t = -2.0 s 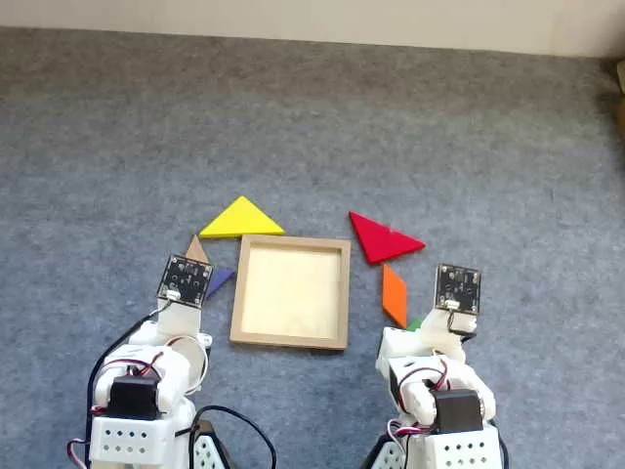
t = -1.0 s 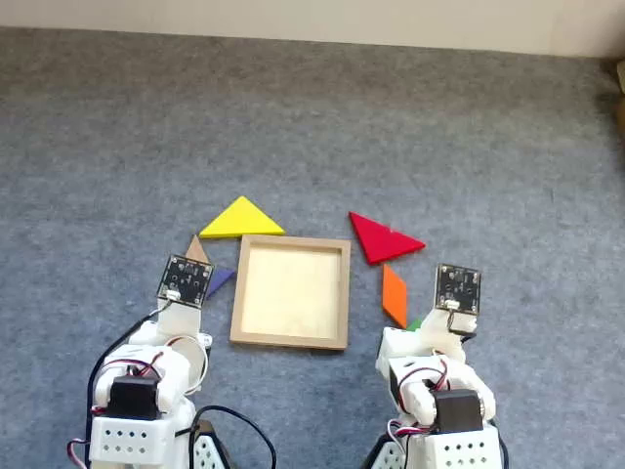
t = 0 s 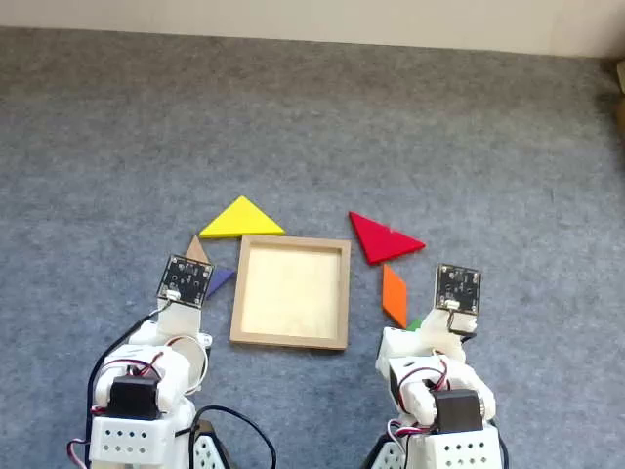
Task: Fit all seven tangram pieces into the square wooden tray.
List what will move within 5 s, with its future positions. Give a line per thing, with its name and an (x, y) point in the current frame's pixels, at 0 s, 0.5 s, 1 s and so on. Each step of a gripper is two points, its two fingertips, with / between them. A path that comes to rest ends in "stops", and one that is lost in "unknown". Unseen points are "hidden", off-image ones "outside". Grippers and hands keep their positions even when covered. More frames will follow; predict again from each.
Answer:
red triangle: (382, 239) (382, 239) (382, 239) (382, 239) (382, 239) (382, 239) (382, 239) (385, 239) (392, 238) (406, 238) (409, 238)
right gripper: (414, 338)/(424, 340) (414, 338)/(424, 340) (412, 314)/(421, 314) (420, 261)/(427, 260) (417, 234)/(426, 232) (386, 240)/(402, 232) (371, 250)/(395, 232) (371, 249)/(399, 231) (378, 243)/(405, 230) (394, 226)/(420, 223) (387, 225)/(422, 215)

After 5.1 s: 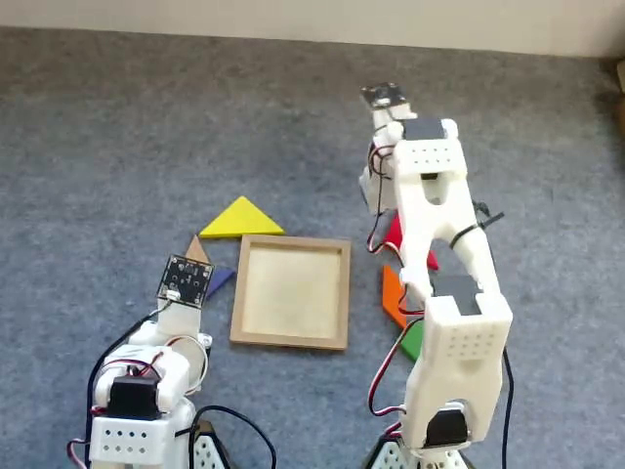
right gripper: (385, 226)/(421, 213) (380, 250)/(421, 231) (380, 251)/(421, 231) (382, 251)/(421, 232) (387, 250)/(422, 233) (390, 250)/(423, 234) (390, 249)/(423, 234) (391, 248)/(424, 232) (394, 245)/(426, 230) (375, 247)/(404, 227) (330, 264)/(346, 235)

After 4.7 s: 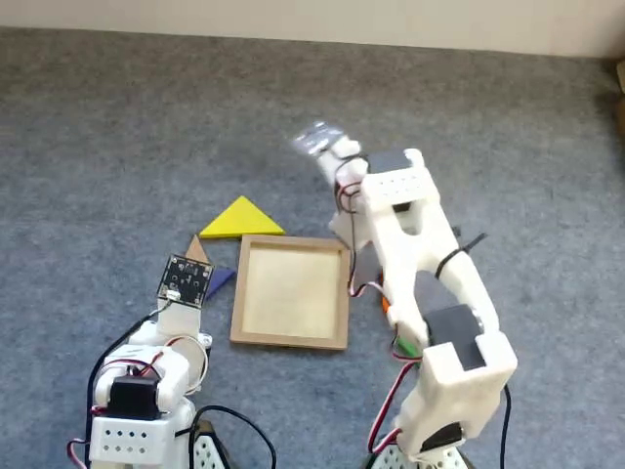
right gripper: (361, 248)/(390, 227) (310, 275)/(317, 241) (300, 284)/(303, 247) (295, 287)/(296, 249) (295, 287)/(299, 246) (299, 280)/(310, 240) (312, 266)/(332, 233) (349, 263)/(384, 245) (373, 290)/(412, 280) (381, 308)/(420, 299) (393, 327)/(431, 314)

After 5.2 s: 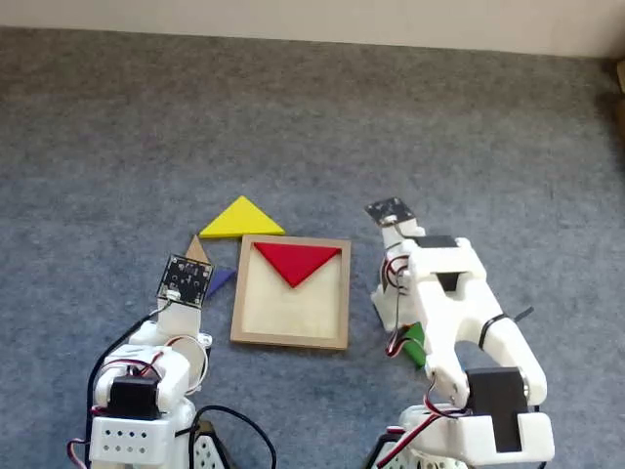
right gripper: (400, 337)/(435, 319) (402, 341)/(436, 320) (414, 355)/(445, 333) (417, 364)/(446, 341) (421, 364)/(448, 342) (426, 363)/(451, 342) (414, 347)/(439, 327) (399, 327)/(423, 308) (359, 311)/(382, 291) (323, 305)/(346, 285) (311, 302)/(333, 280)

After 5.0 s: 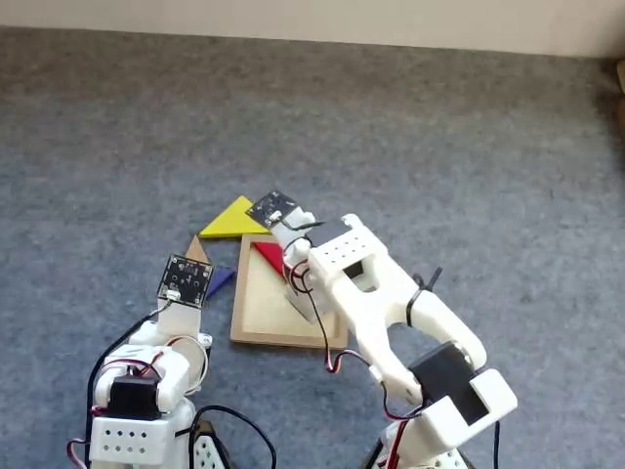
right gripper: (311, 302)/(333, 280) (306, 299)/(329, 278) (303, 300)/(331, 274) (304, 298)/(332, 273) (372, 302)/(406, 287) (410, 344)/(447, 336) (426, 355)/(464, 361) (430, 354)/(468, 363) (431, 346)/(469, 354) (433, 337)/(470, 344) (435, 328)/(472, 334)

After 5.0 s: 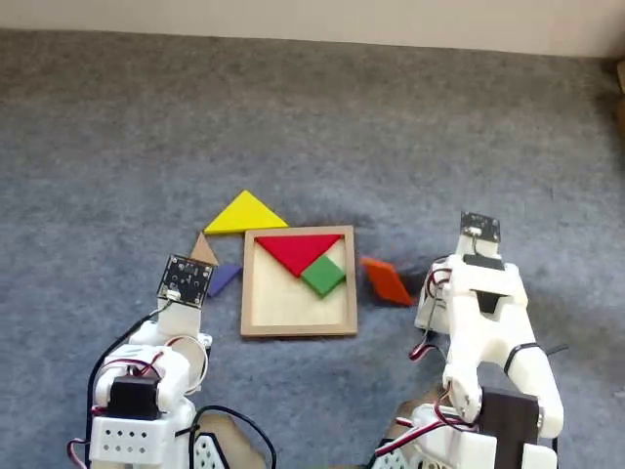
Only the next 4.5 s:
light blue triangle: hidden hidden (460, 337) (461, 339) (452, 336) hidden (410, 240) hidden (411, 236) (411, 236)
orange parallelogram: (387, 281) (381, 296) (380, 304) stops
right gripper: (436, 327)/(472, 333) (433, 320)/(469, 326) (431, 321)/(468, 324) (435, 339)/(470, 339) (437, 333)/(461, 332) (425, 313)/(448, 310) (412, 267)/(436, 265) (403, 234)/(432, 233) (399, 221)/(430, 226) (395, 220)/(427, 231)

